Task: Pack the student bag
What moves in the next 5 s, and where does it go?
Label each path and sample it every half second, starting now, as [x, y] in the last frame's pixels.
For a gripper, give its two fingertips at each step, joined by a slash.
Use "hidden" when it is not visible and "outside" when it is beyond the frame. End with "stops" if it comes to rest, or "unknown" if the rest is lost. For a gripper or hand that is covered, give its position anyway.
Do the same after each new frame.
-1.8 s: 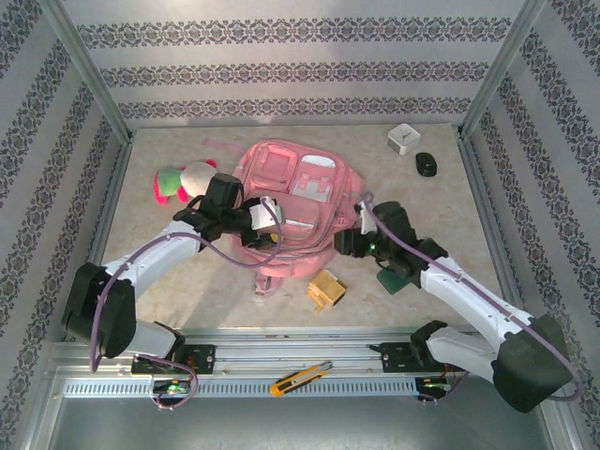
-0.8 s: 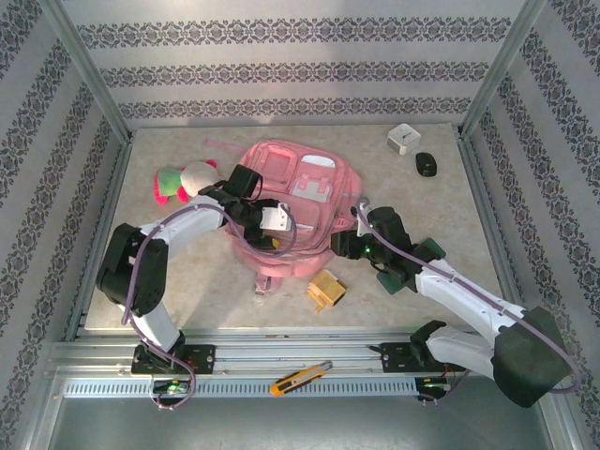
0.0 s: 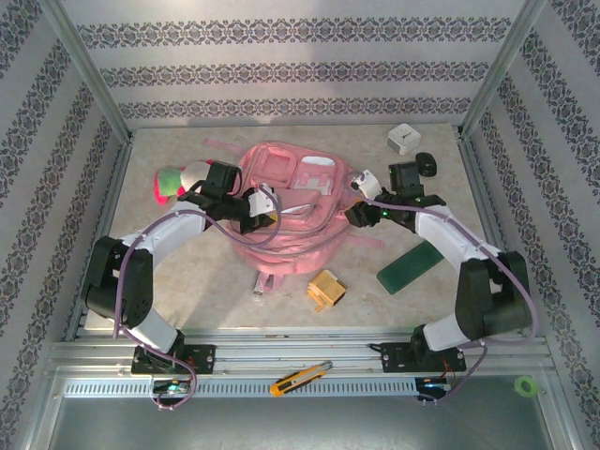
pink backpack: [292, 207] [292, 212] [292, 212] [292, 210] [295, 207] [295, 205] [295, 204] [296, 203] [298, 205] [304, 206] [312, 202]
robot's left gripper: [279, 216]/[279, 217] [279, 216]/[279, 217] [279, 215]/[279, 216] [279, 211]/[279, 212] [285, 206]/[285, 206] [297, 211]/[297, 211] [298, 207]/[298, 207] [301, 206]/[301, 206] [299, 206]/[300, 206] [302, 210]/[302, 211] [298, 187]/[302, 192]
robot's right gripper: [345, 212]/[355, 202] [342, 212]/[345, 198] [340, 215]/[340, 211] [340, 210]/[340, 210] [320, 224]/[320, 224] [312, 236]/[312, 236] [310, 232]/[310, 232] [289, 239]/[300, 235] [312, 215]/[327, 220] [318, 202]/[325, 209] [321, 194]/[321, 194]

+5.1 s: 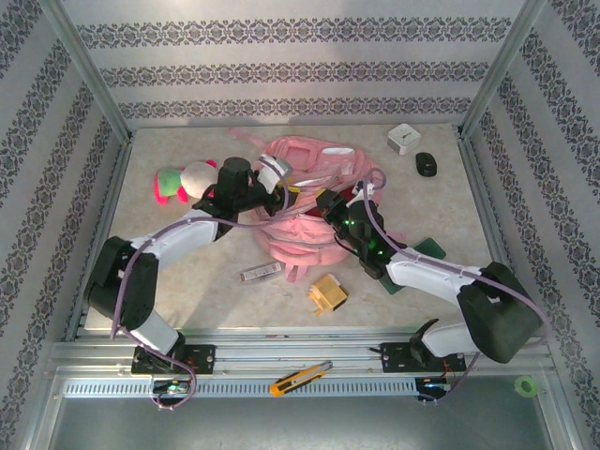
pink backpack: [314, 200] [310, 197] [306, 197] [303, 196] [302, 196] [303, 197] [310, 200] [315, 201] [316, 201] stops
robot's left gripper: [291, 181]/[298, 190] [261, 214]/[274, 218] [275, 220]/[286, 222] [286, 219]/[293, 222] [283, 217]/[293, 220] [283, 219]/[283, 219] [267, 218]/[267, 218] [268, 219]/[268, 219] [270, 223]/[270, 223] [271, 224]/[271, 224] [264, 218]/[264, 218]
robot's right gripper: [319, 193]/[319, 193] [310, 192]/[311, 192] [304, 193]/[304, 193] [300, 191]/[300, 191] [299, 192]/[299, 192] [301, 192]/[301, 192] [326, 185]/[326, 185] [342, 193]/[351, 203] [305, 218]/[321, 209] [281, 229]/[286, 210] [289, 215]/[289, 215]

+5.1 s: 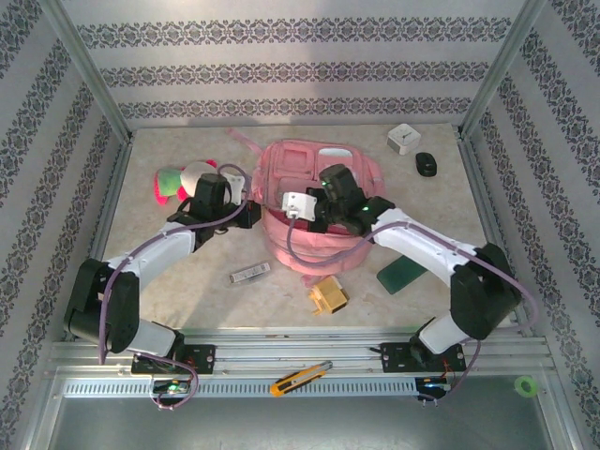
pink backpack: [318, 205] [316, 208] [318, 206] [319, 205] [311, 202] [301, 199] [292, 195] stops
robot's left gripper: [260, 210]/[260, 210] [257, 184]/[257, 184] [262, 175]/[263, 175] [225, 177]/[237, 175] [232, 204]/[246, 198] [258, 217]/[266, 213] [242, 215]/[251, 210] [238, 207]/[254, 205] [259, 217]/[276, 221] [261, 216]/[279, 220] [263, 216]/[281, 220]
robot's right gripper: [294, 211]/[294, 211] [303, 203]/[303, 203] [304, 196]/[304, 196] [300, 194]/[300, 194] [307, 214]/[322, 204] [357, 214]/[372, 220] [325, 203]/[340, 208] [373, 196]/[395, 206] [406, 260]/[432, 276] [395, 253]/[419, 269] [394, 239]/[420, 253]

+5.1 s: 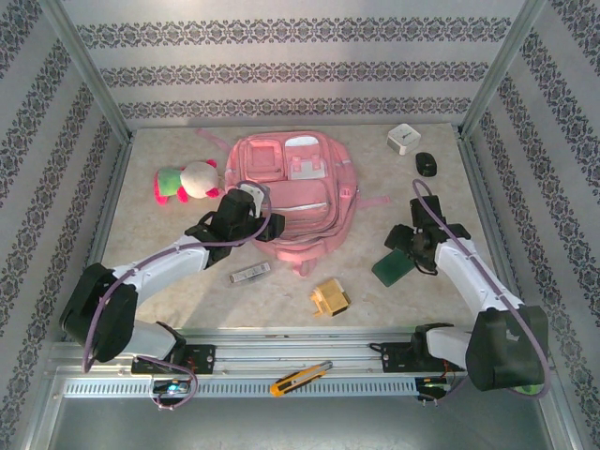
dark green pencil case: [406, 258] [404, 255] [401, 247] [399, 244] [395, 244] [391, 230] [386, 214] [362, 217] [338, 220] [317, 222] [306, 215]
robot's left gripper: [263, 216]/[281, 220] [266, 214]/[284, 218] [267, 212]/[285, 217] [267, 212]/[285, 217] [269, 213]/[286, 218] [287, 198]/[293, 222] [293, 202]/[291, 227] [292, 214]/[291, 221] [298, 190]/[298, 191] [293, 176]/[294, 177] [294, 175]/[295, 176]
robot's right gripper: [395, 243]/[420, 258] [391, 251]/[418, 267] [387, 230]/[415, 247] [389, 233]/[413, 249] [389, 235]/[406, 246] [388, 205]/[404, 214] [380, 207]/[394, 213] [379, 207]/[394, 212] [359, 209]/[376, 200] [311, 239]/[311, 217] [296, 219]/[290, 200]

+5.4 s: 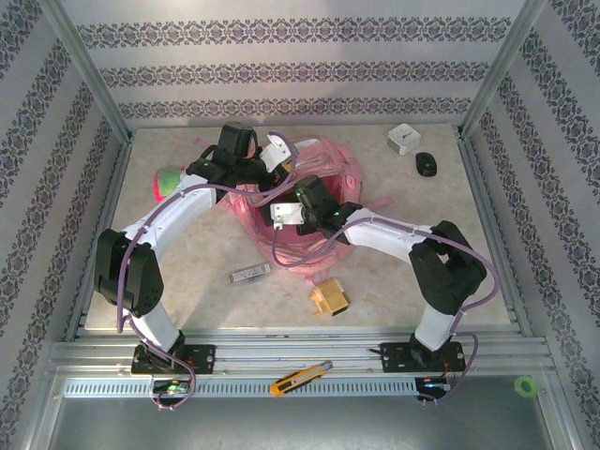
dark green pencil case: [298, 210] [296, 206] [293, 200] [288, 188] stops
yellow pencil sharpener: [330, 297] [330, 297] [330, 297] [330, 297] [330, 297] hidden [330, 297] [330, 297] [328, 282] [325, 245] [319, 216]
robot's right gripper: [300, 218]/[298, 190] [291, 223]/[308, 216] [280, 221]/[290, 229] [280, 189]/[285, 195] [278, 201]/[294, 210] [296, 279]/[328, 277] [328, 308]/[361, 301] [326, 312]/[354, 303] [328, 309]/[348, 302] [322, 279]/[341, 276] [313, 227]/[328, 234]

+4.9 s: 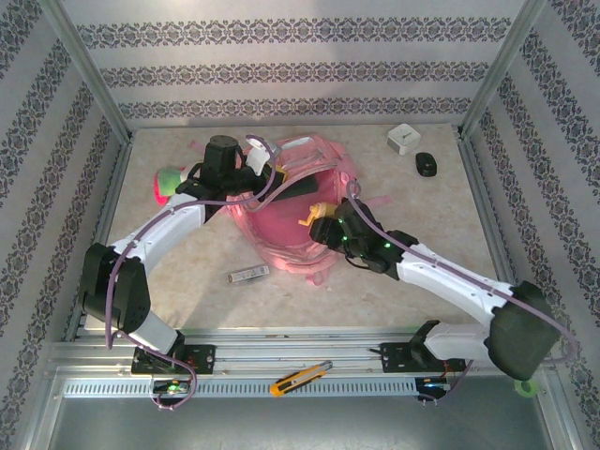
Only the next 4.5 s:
yellow pencil sharpener: [322, 216] [311, 216] [300, 216] hidden hidden hidden hidden hidden hidden hidden
robot's left gripper: [285, 172]/[285, 173] [286, 167]/[287, 168] [286, 167]/[287, 168] [288, 186]/[288, 187] [295, 233]/[295, 234] [286, 213]/[293, 231] [217, 179]/[234, 184] [223, 197]/[236, 194] [241, 203]/[249, 200] [237, 182]/[247, 182]
robot's right gripper: [315, 229]/[331, 235] [296, 220]/[313, 232] [288, 213]/[304, 227] [323, 201]/[339, 208] [333, 221]/[351, 229] [319, 226]/[340, 226] [298, 248]/[307, 227] [297, 252]/[303, 230] [293, 251]/[300, 230] [300, 250]/[308, 229]

